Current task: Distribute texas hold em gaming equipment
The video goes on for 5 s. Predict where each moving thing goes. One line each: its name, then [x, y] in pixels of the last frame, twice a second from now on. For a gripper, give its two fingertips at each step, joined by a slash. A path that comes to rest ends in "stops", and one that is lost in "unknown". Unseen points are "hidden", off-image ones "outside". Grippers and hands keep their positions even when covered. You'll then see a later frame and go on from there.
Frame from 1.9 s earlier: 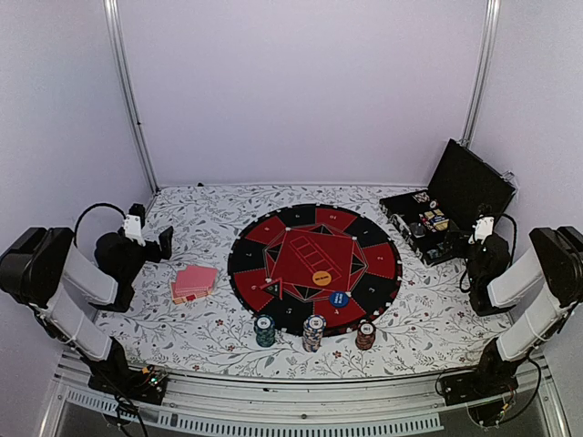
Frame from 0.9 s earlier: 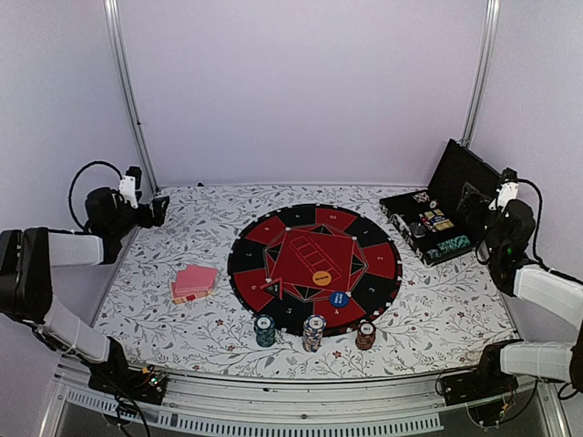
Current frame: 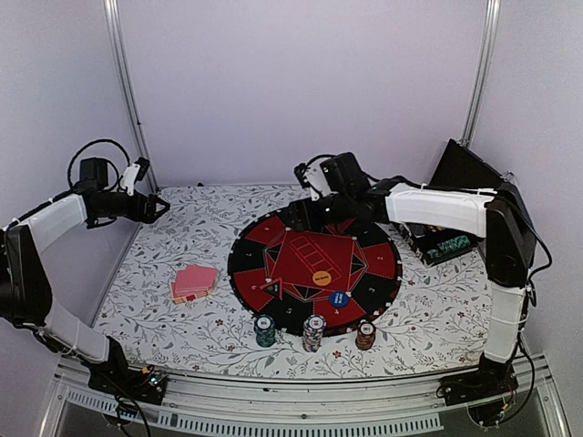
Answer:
black and red triangular marker: [273, 288] [273, 288] [272, 287] [271, 286] [269, 285] [252, 275] [247, 270] stops
robot's left gripper: [146, 200]/[168, 207] [148, 204]/[169, 210] [151, 204]/[171, 211] [153, 201]/[171, 209] [152, 199]/[171, 207] [152, 197]/[170, 205] [152, 197]/[171, 205] [152, 195]/[170, 205] [155, 194]/[172, 204] stops
robot's right gripper: [283, 219]/[305, 214] [266, 273]/[283, 265] [266, 294]/[285, 282] [272, 300]/[288, 288] [276, 295]/[282, 291] [259, 283]/[263, 280] [253, 274]/[264, 268] [283, 263]/[306, 252] [310, 292]/[336, 279] [314, 287]/[334, 278] [313, 274]/[328, 268]

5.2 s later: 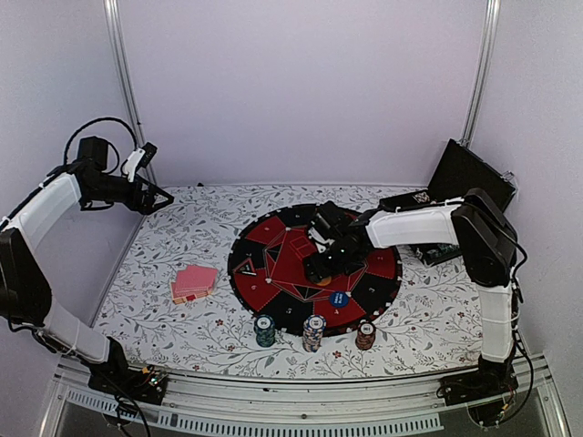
orange big blind button: [322, 278] hidden hidden hidden hidden [313, 268] hidden hidden hidden hidden hidden
robot's right gripper: [308, 277]/[332, 267] [308, 287]/[332, 278] [312, 284]/[333, 276] [316, 283]/[335, 276] [314, 284]/[333, 277] [314, 273]/[325, 268] [310, 258]/[327, 253] [304, 262]/[326, 255] [311, 255]/[325, 251] [321, 234]/[333, 231] [322, 236]/[343, 231]

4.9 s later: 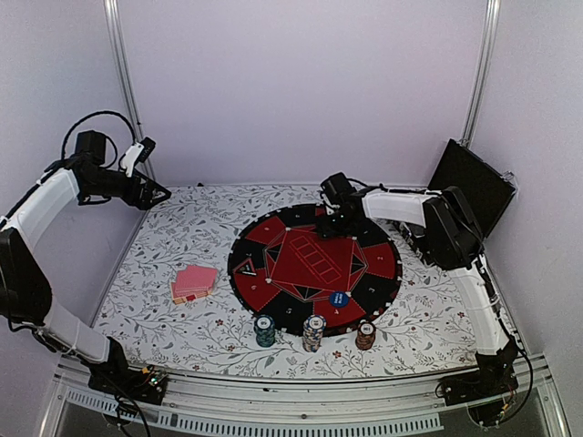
robot's left gripper: [152, 183]/[170, 195] [154, 187]/[171, 199] [176, 223]/[189, 242] [176, 225]/[189, 245] [176, 224]/[189, 244] [175, 217]/[189, 236] [174, 215]/[189, 234] stops
robot's right gripper: [320, 233]/[341, 228] [317, 273]/[335, 265] [328, 295]/[346, 285] [332, 300]/[345, 293] [339, 307]/[353, 299] [317, 266]/[345, 254] [358, 310]/[383, 296] [351, 331]/[376, 317] [352, 335]/[373, 322] [356, 335]/[373, 324] [358, 334]/[371, 325]

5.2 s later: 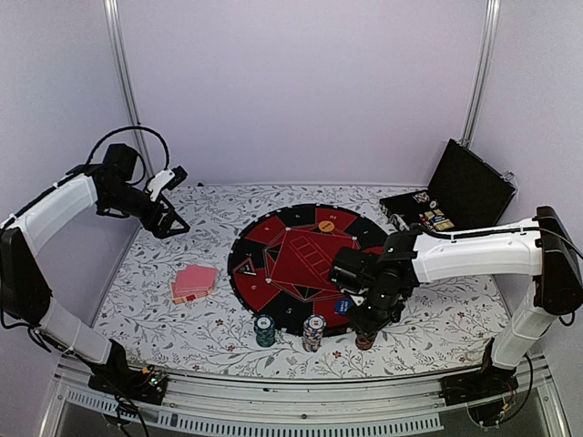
small stack of red chips: [366, 330] [364, 322] hidden hidden hidden hidden [350, 228] stops
robot's right gripper: [360, 333]/[373, 324] [351, 298]/[365, 289] [338, 226]/[351, 222] [348, 232]/[360, 229] [344, 227]/[356, 224] [343, 226]/[363, 222] [345, 234]/[371, 227] [348, 318]/[377, 305] [355, 335]/[381, 322] [353, 340]/[376, 328] [358, 338]/[372, 331]

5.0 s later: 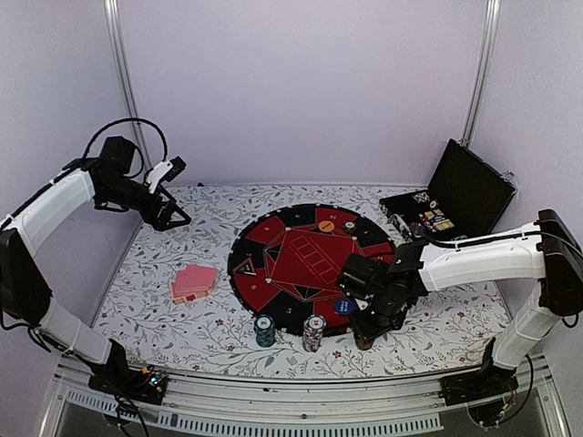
small stack of red chips: [366, 335] [366, 334] [365, 327] hidden hidden hidden [365, 301] hidden hidden hidden hidden
robot's right gripper: [358, 338]/[372, 331] [361, 337]/[376, 330] [357, 321]/[372, 314] [354, 306]/[368, 299] [358, 305]/[371, 299] [354, 305]/[375, 296] [355, 301]/[379, 291] [351, 339]/[378, 326] [352, 346]/[376, 335] stops

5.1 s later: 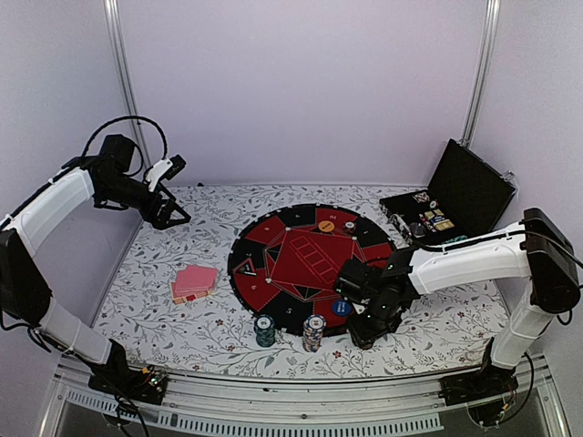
small stack of red chips: [365, 340] [365, 340] [365, 340] [365, 340] [364, 334] hidden hidden hidden [261, 281] stops
robot's right gripper: [355, 342]/[373, 333] [357, 341]/[372, 334] [360, 344]/[375, 336] [360, 344]/[377, 335] [362, 342]/[376, 334] [346, 318]/[361, 310] [286, 276]/[300, 269] [260, 283]/[272, 276] [256, 285]/[268, 279] [252, 285]/[268, 277] [251, 251]/[271, 242]

